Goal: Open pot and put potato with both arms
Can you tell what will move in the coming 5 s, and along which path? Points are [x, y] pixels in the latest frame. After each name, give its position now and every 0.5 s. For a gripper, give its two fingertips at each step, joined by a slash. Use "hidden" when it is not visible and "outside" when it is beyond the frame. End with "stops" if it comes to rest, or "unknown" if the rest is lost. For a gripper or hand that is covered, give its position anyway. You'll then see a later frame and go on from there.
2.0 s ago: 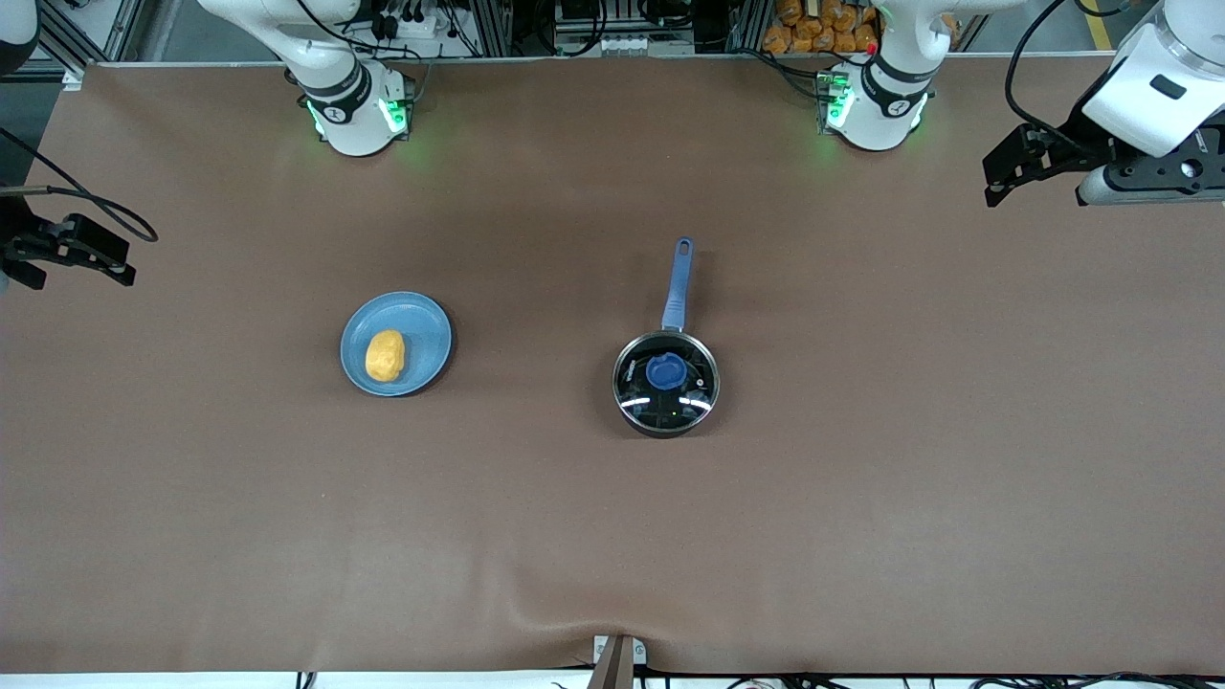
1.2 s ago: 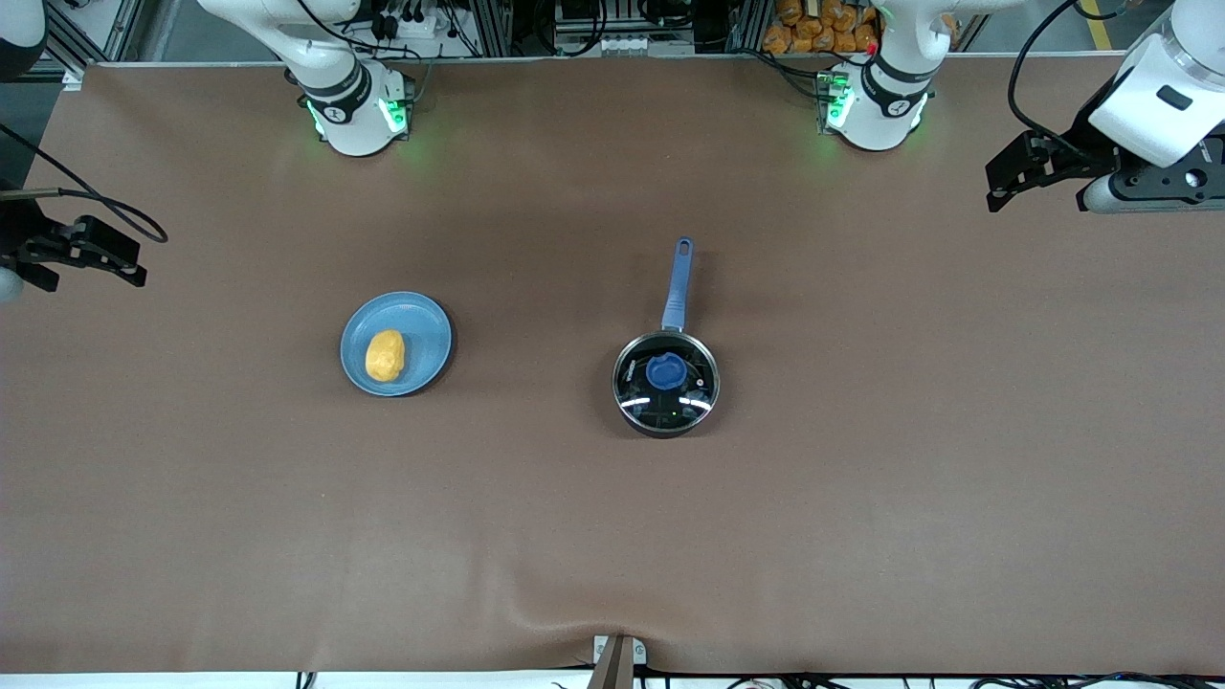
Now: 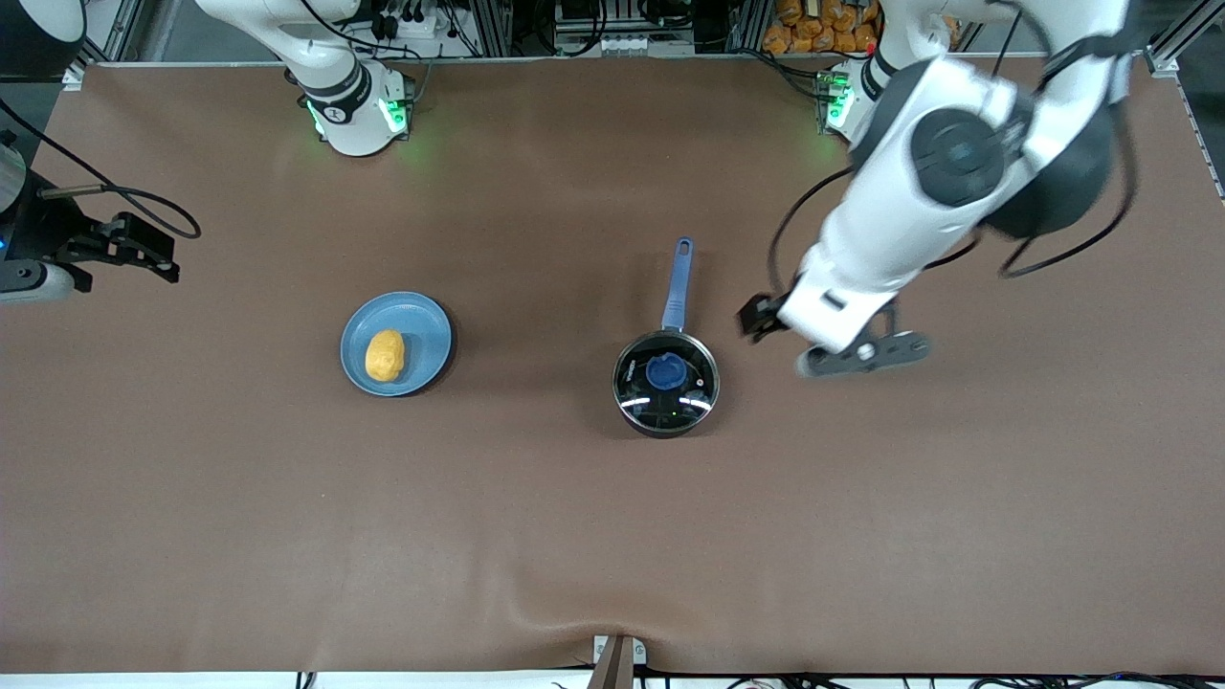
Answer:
glass lid with blue knob: [666, 381] [666, 381] [666, 381] [666, 381] [666, 381] [665, 381] [665, 377] [699, 355] [776, 363] [854, 370] [912, 376]
robot's left gripper: [758, 336]/[826, 326] [654, 380]/[712, 364] [642, 383]/[694, 362] [640, 384]/[689, 360] [641, 384]/[688, 361] [644, 383]/[685, 364] [646, 380]/[681, 364] [687, 342]/[727, 323] [848, 358]/[890, 340] [892, 368]/[931, 355] [897, 374]/[932, 365]
robot's right gripper: [92, 285]/[173, 276] [77, 274]/[160, 264] [80, 279]/[163, 269] [94, 283]/[174, 272] [246, 343]/[309, 339] [336, 362]/[389, 358] [348, 363]/[398, 360] [351, 360]/[400, 358] [351, 359]/[398, 357] [360, 361]/[401, 359] [367, 356]/[398, 355]

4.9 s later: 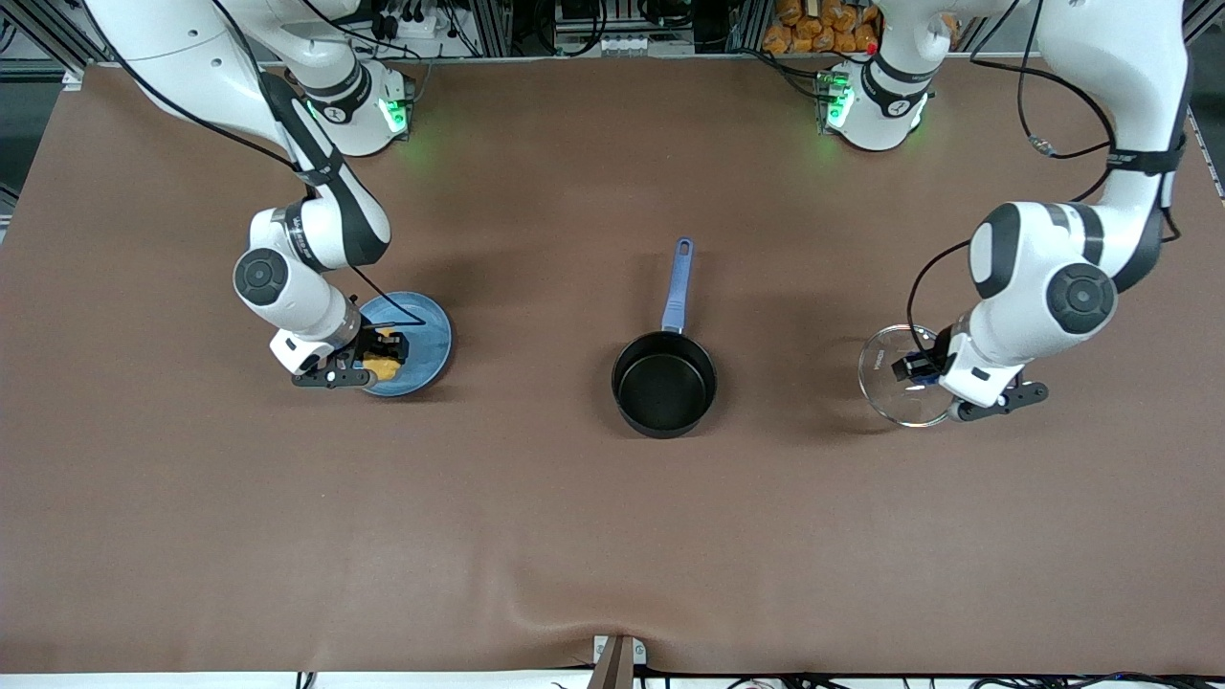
yellow potato: [385, 356] [440, 342] [496, 328] hidden [649, 356] [670, 360] [668, 366] [667, 371] stops
robot's left gripper: [903, 375]/[939, 365] [909, 375]/[944, 368] [907, 375]/[941, 369] [906, 376]/[956, 368] [935, 341]/[996, 334] [979, 342]/[1050, 336] [971, 336]/[1039, 330] [963, 335]/[1029, 330] [955, 333]/[1022, 329] stops
robot's right gripper: [367, 360]/[398, 359] [374, 336]/[409, 336] [468, 322]/[506, 324] [581, 340]/[618, 342] [624, 360]/[661, 355] [653, 367]/[687, 360] [647, 375]/[680, 368] [648, 379]/[681, 373] [646, 383]/[679, 377] [638, 382]/[688, 375] [641, 384]/[693, 377]

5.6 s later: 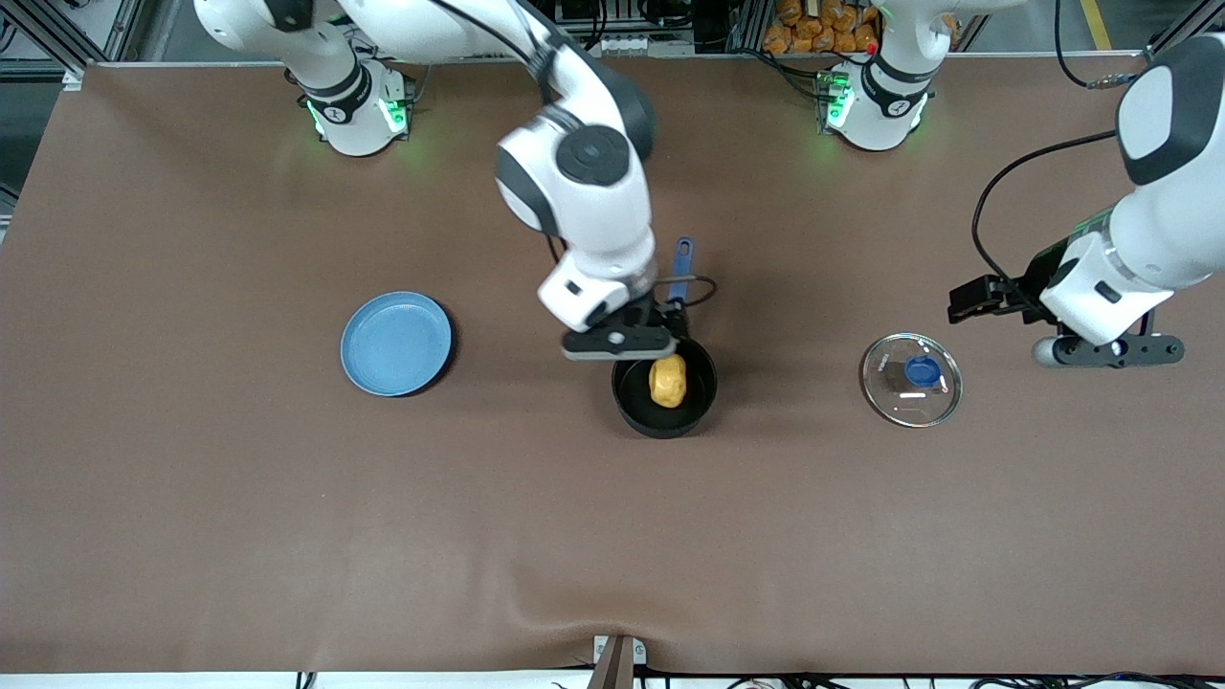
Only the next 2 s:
robot's left gripper: [954, 317]/[1023, 316] [984, 288]/[1057, 287] [1022, 273]/[1096, 268] [1072, 234]/[1148, 224] [1045, 219]/[1119, 205]
robot's right gripper: [602, 352]/[664, 351] [416, 295]/[491, 294] [173, 268]/[255, 262] [50, 247]/[130, 250] [51, 248]/[130, 251]

